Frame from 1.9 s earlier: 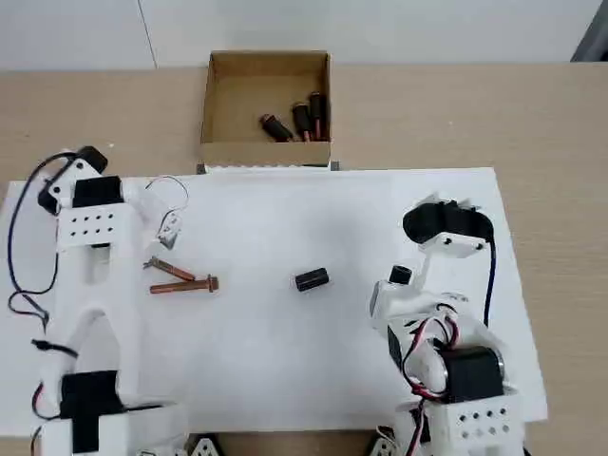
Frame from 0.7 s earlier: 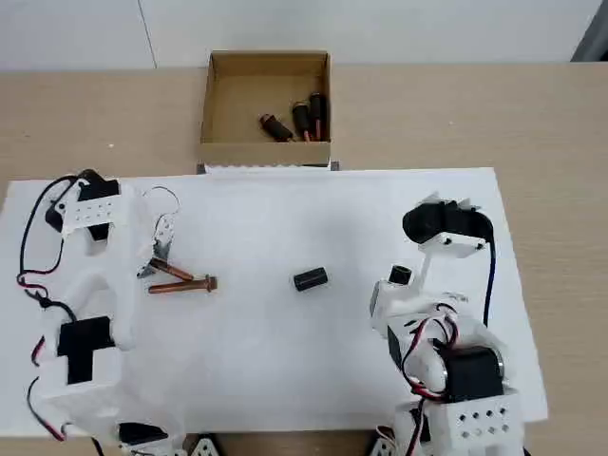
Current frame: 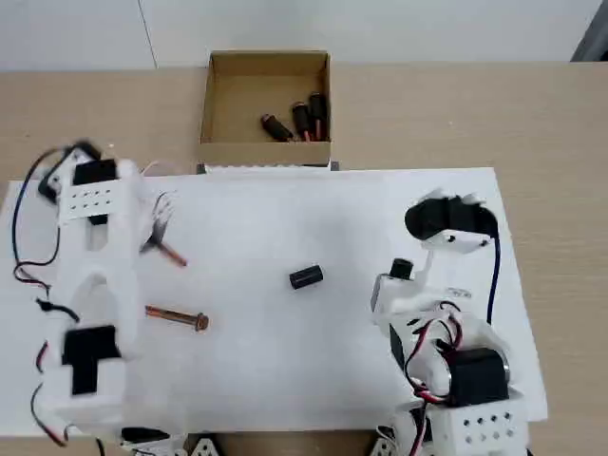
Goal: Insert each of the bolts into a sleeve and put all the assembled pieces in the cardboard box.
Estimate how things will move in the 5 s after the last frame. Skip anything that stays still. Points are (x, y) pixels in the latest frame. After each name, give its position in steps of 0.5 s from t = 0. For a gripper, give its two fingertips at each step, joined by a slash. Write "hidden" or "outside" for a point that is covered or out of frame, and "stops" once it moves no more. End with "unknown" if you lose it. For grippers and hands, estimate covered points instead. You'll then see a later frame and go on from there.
copper-colored bolt: (167, 252) (190, 206) (179, 207) (174, 211) (204, 220) (220, 223) (259, 238) (267, 247) (274, 251) (282, 264) (291, 271)
black sleeve: (401, 272) (406, 279) (402, 292) hidden (332, 264) (298, 272) stops
left gripper: (143, 250)/(156, 240) (178, 200)/(186, 195) (169, 205)/(184, 200) (167, 211)/(184, 206) (194, 219)/(212, 214) (204, 218)/(221, 209) (242, 229)/(260, 222) (251, 237)/(269, 231) (259, 243)/(277, 237) (269, 257)/(287, 252) (274, 264)/(294, 264)
right gripper: (386, 275)/(412, 279) (390, 283)/(418, 285) (389, 284)/(415, 284) (371, 277)/(394, 273) (323, 270)/(344, 257) (290, 278)/(310, 261) (288, 279)/(307, 262) stops

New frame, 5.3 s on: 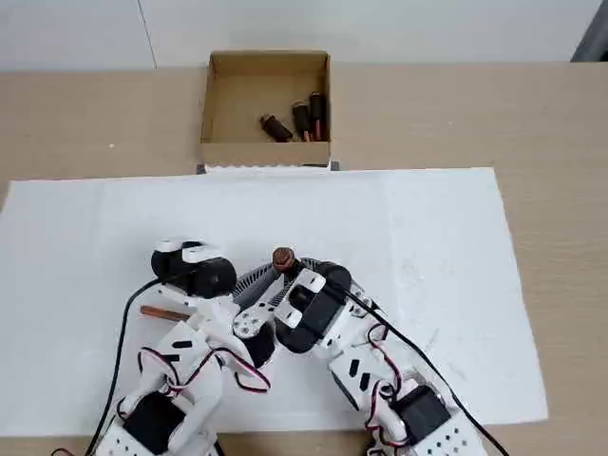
copper-colored bolt: (295, 273) (297, 276) (305, 274) (334, 267) hidden (303, 93) hidden hidden hidden (288, 118) (288, 118)
black sleeve: (295, 271) (295, 273) (302, 270) (332, 263) hidden (300, 88) hidden hidden hidden (284, 111) (284, 111)
left gripper: (276, 264)/(296, 268) (264, 255)/(294, 262) (223, 239)/(241, 242) (175, 242)/(184, 241) (161, 252)/(170, 251) (166, 256)/(175, 256) stops
right gripper: (287, 276)/(305, 259) (287, 278)/(305, 260) (293, 274)/(312, 257) (321, 268)/(343, 254) (328, 213)/(350, 202) (304, 127)/(326, 119) (284, 102)/(304, 93) (276, 109)/(299, 97) (274, 111)/(303, 97) (284, 114)/(313, 99) (287, 122)/(317, 107)

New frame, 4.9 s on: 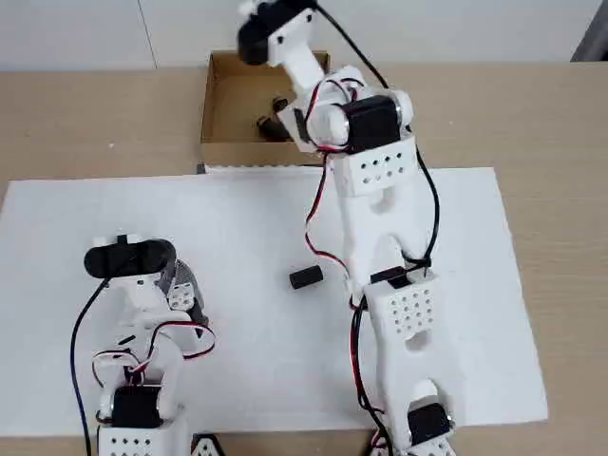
black sleeve: (306, 277) (306, 277) (306, 277) (306, 277) hidden hidden hidden hidden hidden (450, 294) (450, 305)
left gripper: (169, 258)/(178, 258) (169, 258)/(178, 258) (169, 258)/(178, 258) (169, 258)/(178, 258) (169, 258)/(178, 258) (169, 258)/(178, 258) (169, 258)/(178, 258) (169, 258)/(178, 258) (166, 256)/(175, 256) (154, 237)/(163, 238) (149, 252)/(158, 255)
right gripper: (286, 118)/(316, 103) (289, 141)/(319, 124) (306, 258)/(312, 234) (304, 288)/(299, 259) (305, 287)/(300, 262) (305, 287)/(300, 264) (315, 280)/(311, 259) (337, 263)/(338, 241) (392, 259)/(409, 243) (429, 287)/(451, 280) (436, 304)/(460, 299)

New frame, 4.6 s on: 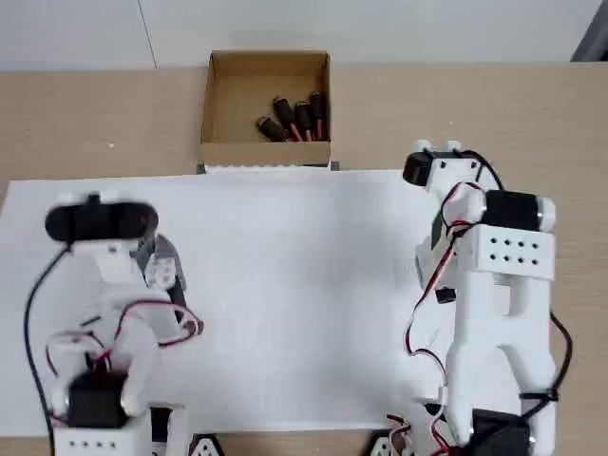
copper-colored bolt: (175, 321) (175, 321) (175, 321) (175, 321) (175, 321) (175, 321) (175, 321) (175, 321) (175, 321) (178, 309) (201, 274)
black sleeve: (450, 294) (450, 308) (449, 320) (449, 320) (449, 320) (449, 320) (449, 320) (449, 320) (449, 320) (451, 314) (456, 290)
left gripper: (151, 234)/(161, 235) (149, 257)/(158, 261) (148, 279)/(155, 286) (149, 294)/(154, 309) (160, 302)/(162, 321) (170, 307)/(171, 329) (170, 310)/(170, 332) (173, 311)/(172, 335) (180, 315)/(178, 334) (183, 303)/(181, 318) (208, 268)/(205, 282)
right gripper: (436, 293)/(460, 288) (436, 307)/(460, 302) (435, 320)/(460, 314) (435, 320)/(460, 314) (435, 320)/(460, 314) (435, 320)/(460, 314) (435, 320)/(460, 314) (435, 320)/(460, 314) (435, 320)/(460, 314) (436, 315)/(461, 309) (443, 295)/(468, 287)

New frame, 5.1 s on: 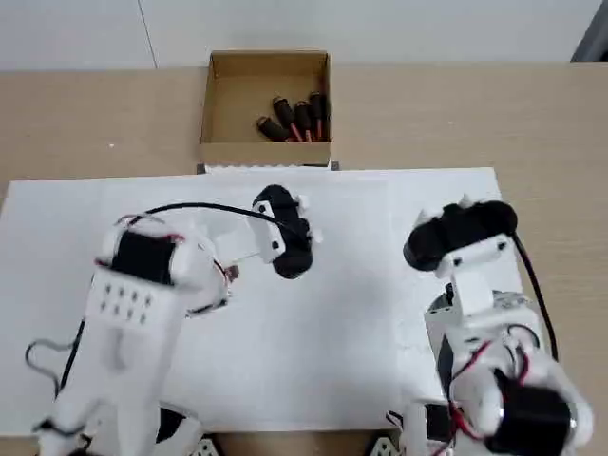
copper-colored bolt: (209, 271) hidden hidden (223, 267) (231, 268) (254, 269) (270, 268) (282, 285) (293, 300) hidden hidden
left gripper: (218, 266)/(214, 279) (230, 241)/(239, 250) (219, 251)/(234, 253) (212, 256)/(230, 253) (216, 256)/(233, 248) (239, 259)/(257, 251) (256, 259)/(274, 251) (266, 277)/(283, 273) (275, 291)/(292, 292) (275, 286)/(296, 293) (264, 273)/(293, 282)
right gripper: (444, 296)/(469, 289) (432, 302)/(458, 295) (399, 288)/(424, 281) (358, 285)/(381, 275) (312, 297)/(333, 282) (299, 302)/(319, 286) (292, 306)/(311, 289) stops

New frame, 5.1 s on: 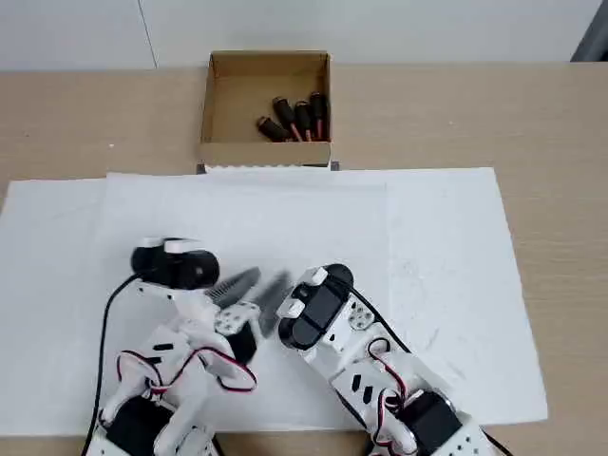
copper-colored bolt: hidden hidden hidden hidden (328, 105) hidden hidden (294, 114) stops
black sleeve: hidden hidden hidden hidden (326, 102) hidden hidden (288, 108) stops
left gripper: (257, 269)/(288, 273) (205, 260)/(215, 261) (202, 270)/(212, 272) stops
right gripper: (292, 306)/(311, 289) (342, 279)/(364, 268) (366, 256)/(389, 250) (333, 161)/(357, 154) (307, 101)/(330, 93) (292, 98)/(315, 88) (279, 103)/(307, 91) (292, 78)/(320, 64) (332, 66)/(360, 52) (377, 134)/(403, 124) (421, 220)/(446, 215)

